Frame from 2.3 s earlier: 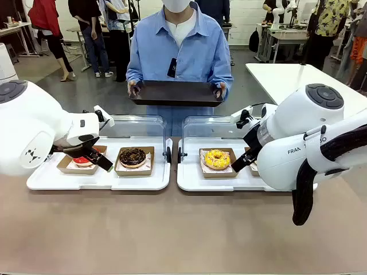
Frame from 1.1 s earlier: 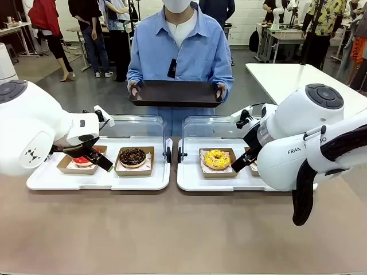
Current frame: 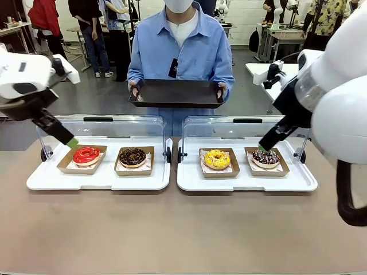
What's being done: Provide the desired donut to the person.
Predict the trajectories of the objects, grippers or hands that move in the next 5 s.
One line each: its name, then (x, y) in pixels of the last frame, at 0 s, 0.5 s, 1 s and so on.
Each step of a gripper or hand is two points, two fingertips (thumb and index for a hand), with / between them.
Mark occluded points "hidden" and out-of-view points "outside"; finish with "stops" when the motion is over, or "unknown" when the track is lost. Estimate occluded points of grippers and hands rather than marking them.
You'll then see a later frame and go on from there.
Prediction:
black serving tray: (176, 94) (176, 94) (175, 94) (175, 95) (175, 94) (175, 94) (173, 92) (172, 92) (170, 92) stops
hand on the left: (136, 84)/(136, 96) (135, 85)/(135, 96) (136, 85)/(134, 97) (137, 85)/(134, 97) (140, 85)/(135, 96) (140, 86)/(134, 95) (138, 85)/(132, 95) (137, 85)/(130, 95) stops
hand on the right: (219, 84)/(218, 97) (218, 85)/(218, 98) (218, 85)/(217, 98) (218, 85)/(217, 99) (219, 85)/(218, 99) (217, 84)/(217, 96) (215, 82)/(215, 95) (214, 82)/(215, 96) (214, 80)/(216, 103) (220, 77)/(226, 85) (217, 83)/(222, 93)
robot's left gripper: (74, 144)/(54, 127) (65, 145)/(45, 127) (66, 128)/(52, 125) (43, 110)/(42, 121) outside/(9, 111) outside outside outside stops
robot's right gripper: (286, 132)/(263, 149) (293, 133)/(269, 152) (304, 125)/(283, 130) (326, 125)/(319, 119) (346, 124)/(345, 129) outside outside outside stops

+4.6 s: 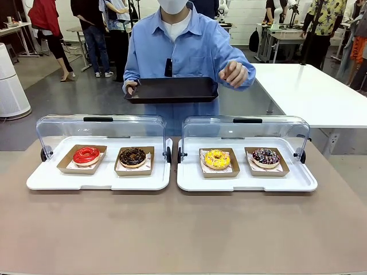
black serving tray: (171, 91) (168, 91) (165, 91) (164, 90) (167, 91) (170, 93) stops
hand on the right: (221, 77)/(228, 81) (216, 84)/(221, 95) (211, 92)/(215, 110) (210, 92)/(214, 112) (212, 92)/(215, 112) (213, 92)/(216, 111) (212, 89)/(214, 108) stops
robot's right gripper: outside outside outside outside outside outside (319, 102)/(326, 120) (268, 128)/(275, 146) (260, 133)/(266, 151) (260, 132)/(267, 151) (239, 136)/(243, 154)

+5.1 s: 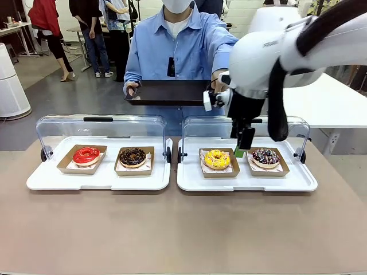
hand on the right: (213, 88)/(216, 106) (213, 89)/(215, 107) (213, 89)/(215, 107) (212, 89)/(214, 108) (212, 91)/(213, 108) (212, 91)/(214, 109) (213, 91)/(214, 109) (214, 92)/(215, 109) (214, 92)/(217, 110) (216, 91)/(217, 107) (222, 84)/(217, 94)
robot's right gripper: (234, 139)/(237, 157) (226, 153)/(229, 169) (225, 154)/(227, 170) (228, 155)/(231, 172) (234, 162)/(238, 179) (233, 164)/(239, 181) (231, 166)/(236, 182) (231, 167)/(234, 183) (232, 172)/(234, 184) (232, 178)/(233, 181) (232, 178)/(232, 178)

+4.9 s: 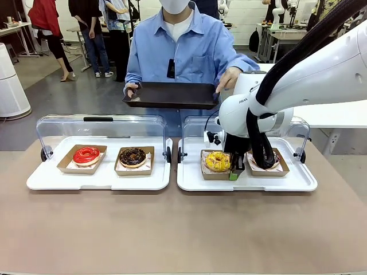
yellow sprinkled donut in paper box: (221, 165) (215, 159) (209, 147) (206, 117) (206, 105) (206, 104) (206, 104) (206, 104) (204, 101) (203, 74) (204, 84)
black serving tray: (171, 96) (172, 96) (172, 95) (171, 95) (169, 93) (169, 96) (170, 101) stops
hand on the left: (138, 87)/(131, 97) (137, 87)/(131, 97) (134, 84)/(131, 96) (132, 83)/(129, 95) (129, 81)/(127, 93) (126, 84)/(124, 97) (123, 88)/(121, 103) stops
hand on the right: (222, 84)/(217, 93) (220, 86)/(216, 97) (218, 87)/(216, 99) (218, 86)/(216, 98) (218, 85)/(217, 98) (222, 87)/(221, 101) (226, 90)/(225, 105) stops
robot's right gripper: (232, 179)/(232, 179) (226, 171)/(227, 171) (225, 156)/(226, 156) (221, 121)/(221, 121) (224, 109)/(224, 109) (223, 108)/(223, 108) (223, 108)/(223, 108) (223, 108)/(223, 108) (222, 107)/(222, 108) (219, 72)/(219, 73) (221, 89)/(221, 90)

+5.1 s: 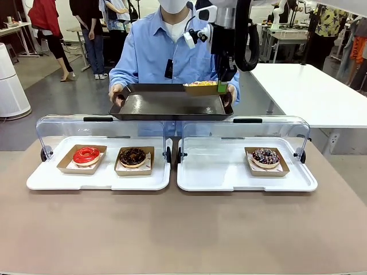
yellow sprinkled donut in paper box: (205, 88) (206, 92) (206, 96) (205, 99) (205, 101) (202, 101) (201, 100) (202, 100) (204, 100) stops
robot's right gripper: (221, 92)/(221, 92) (222, 96)/(222, 96) (218, 94)/(222, 101) (218, 91)/(224, 102) (218, 90)/(224, 101) (217, 88)/(224, 100) (217, 88)/(224, 100) (217, 88)/(224, 100) (217, 88)/(224, 100) (241, 68)/(243, 83) (303, 82)/(308, 102)

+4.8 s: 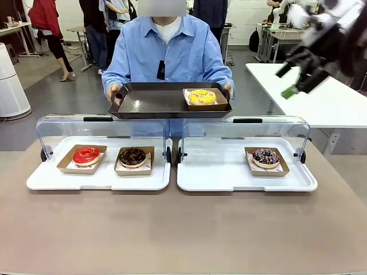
yellow sprinkled donut in paper box: (205, 100) (205, 95) (206, 93) (207, 90) (208, 89) (208, 89) (209, 89) (209, 89) (208, 90) stops
black serving tray: (170, 101) (171, 97) (175, 94) (179, 92) (181, 90) (182, 90) (182, 90) (182, 90) (181, 91) (180, 91) (178, 93)
hand on the left: (119, 88)/(118, 104) (119, 85)/(119, 100) (128, 83)/(127, 97) (136, 81)/(135, 93) (140, 80)/(139, 92) (138, 81)/(137, 93) (133, 78)/(130, 92) (129, 79)/(125, 94) (128, 85)/(125, 101) (128, 91)/(126, 109) (126, 94)/(125, 113)
hand on the right: (225, 87)/(227, 101) (224, 84)/(226, 97) (222, 82)/(224, 95) (220, 81)/(223, 93) (220, 80)/(223, 92) (221, 80)/(223, 92) (222, 81)/(224, 92) (221, 81)/(223, 92) (220, 81)/(223, 92) (219, 81)/(222, 92) (217, 81)/(221, 93)
robot's right gripper: (279, 78)/(284, 97) (317, 85)/(322, 105) (317, 87)/(322, 107) (318, 90)/(327, 109) (340, 99)/(356, 118) (342, 121)/(358, 139) stops

